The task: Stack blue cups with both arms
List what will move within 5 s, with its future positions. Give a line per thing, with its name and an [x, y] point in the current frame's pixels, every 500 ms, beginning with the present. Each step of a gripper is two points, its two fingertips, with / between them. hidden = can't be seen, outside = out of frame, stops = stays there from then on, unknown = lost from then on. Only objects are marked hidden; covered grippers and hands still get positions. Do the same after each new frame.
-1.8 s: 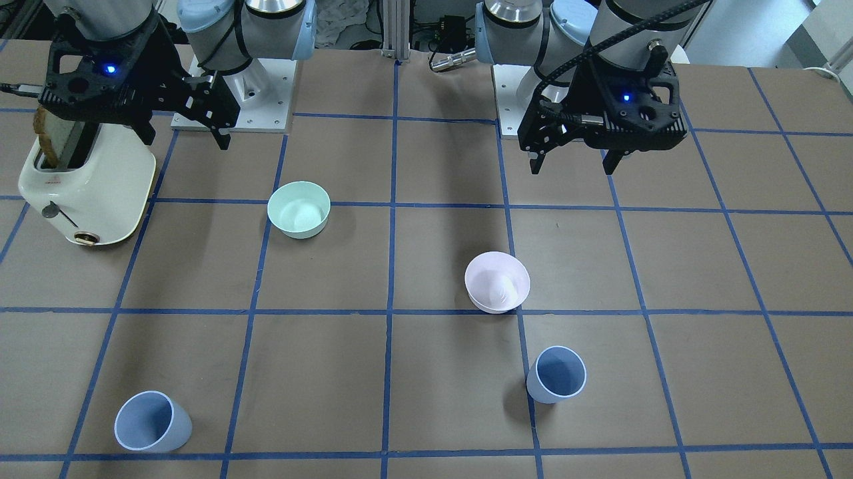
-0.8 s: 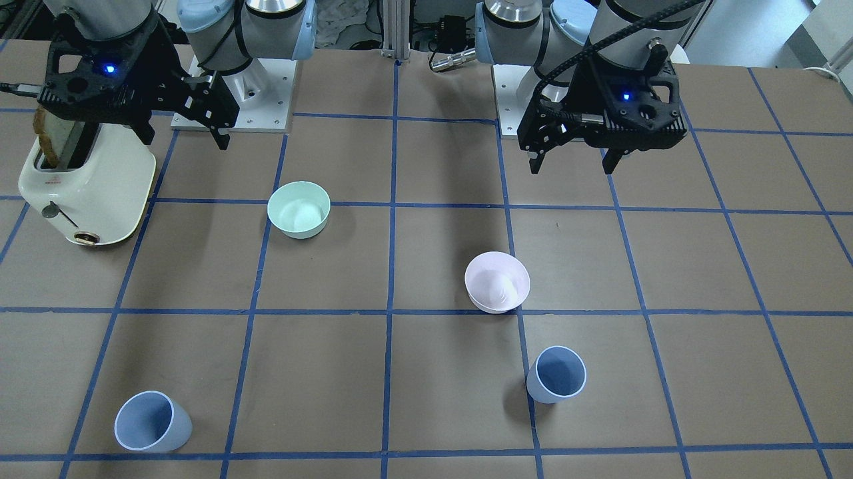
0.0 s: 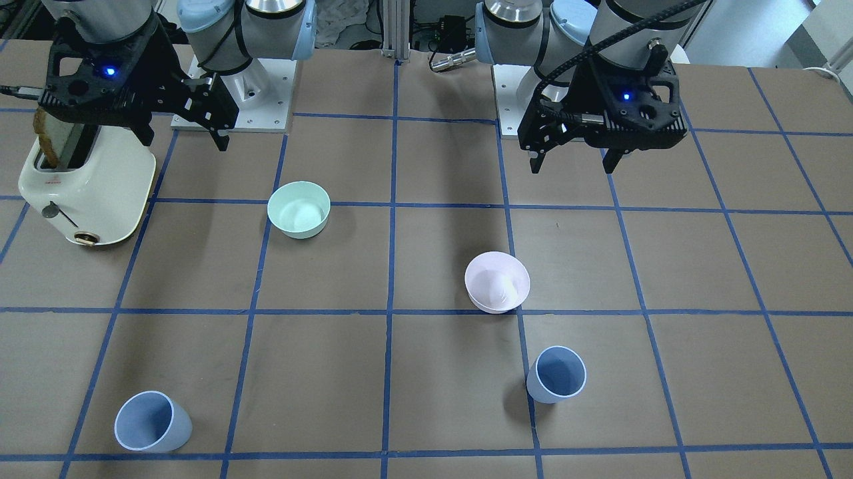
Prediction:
blue cup: [556, 374] [556, 374] [556, 374] [556, 374] [556, 374] [556, 374] hidden hidden [409, 293] [401, 293] [393, 293]
robot's left gripper: [602, 168]/[535, 169] [601, 170]/[535, 171] [597, 198]/[533, 201] [591, 325]/[528, 329] [574, 391]/[515, 393] [557, 378]/[511, 379] [533, 372]/[530, 372] [483, 353]/[480, 353] [390, 297]/[387, 298] [375, 288]/[372, 288] [373, 291]/[369, 291]
robot's right gripper: [223, 147]/[154, 142] [224, 147]/[155, 142] [223, 150]/[154, 146] [220, 171]/[152, 166] [164, 217]/[98, 210] [116, 305]/[46, 303] [98, 397]/[27, 397] [123, 426]/[57, 428] [136, 425]/[74, 428] [145, 425]/[90, 427] [139, 425]/[114, 426]

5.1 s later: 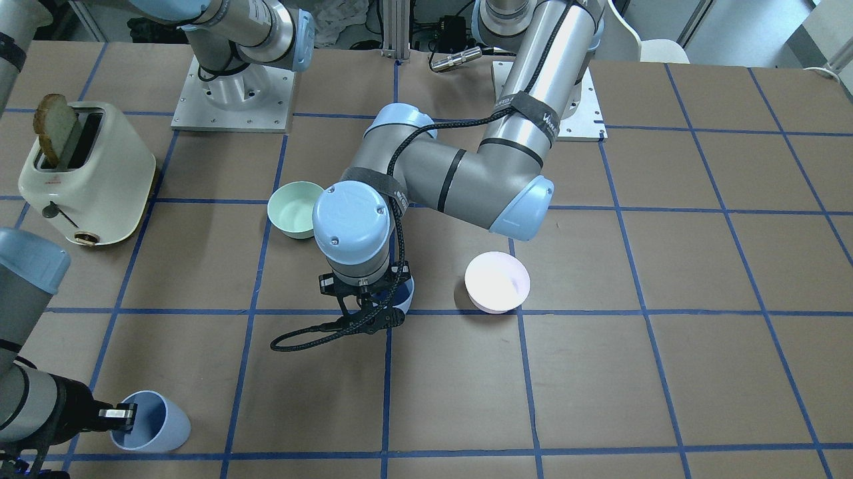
blue cup: [152, 422] [152, 417] [157, 397] [180, 370] [262, 327] [344, 285] [361, 267] [378, 249] [392, 242] [394, 267] [389, 274]
robot's left gripper: [375, 289]/[365, 291] [424, 256]/[370, 260] [539, 193]/[470, 195] [597, 173]/[530, 175] [601, 160]/[538, 163] [614, 161]/[549, 165] [616, 181]/[550, 184] stops
robot's right gripper: [136, 423]/[120, 424] [131, 419]/[128, 419] [129, 413]/[126, 413] [151, 371]/[148, 371] [218, 325]/[215, 325] [314, 287]/[310, 287] [366, 264]/[363, 264] [372, 247]/[369, 247] [365, 236]/[363, 236] [369, 262]/[366, 262] [363, 268]/[360, 268]

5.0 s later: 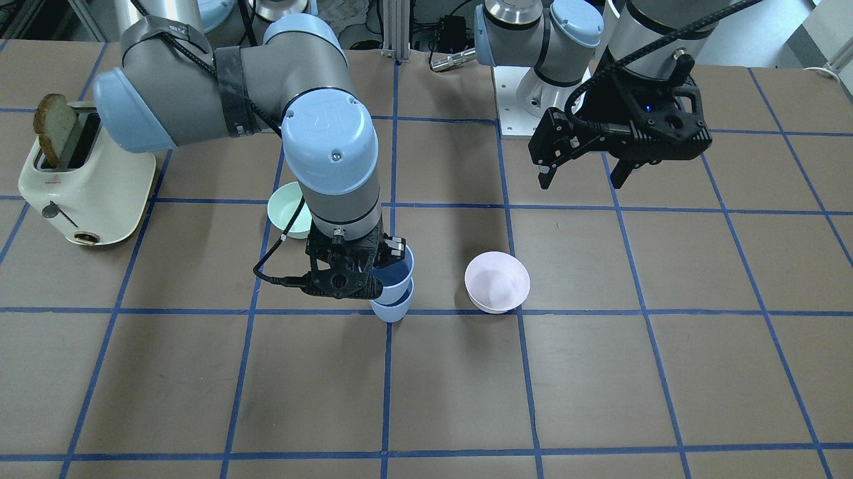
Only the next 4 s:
robot's right gripper: [363, 268]/[360, 268] [364, 268]/[361, 268] [364, 266]/[362, 266] [374, 271]/[354, 270] [369, 268]/[309, 265] [279, 242]/[213, 238] [240, 194]/[170, 186] [232, 188]/[161, 183] [223, 184]/[153, 179]

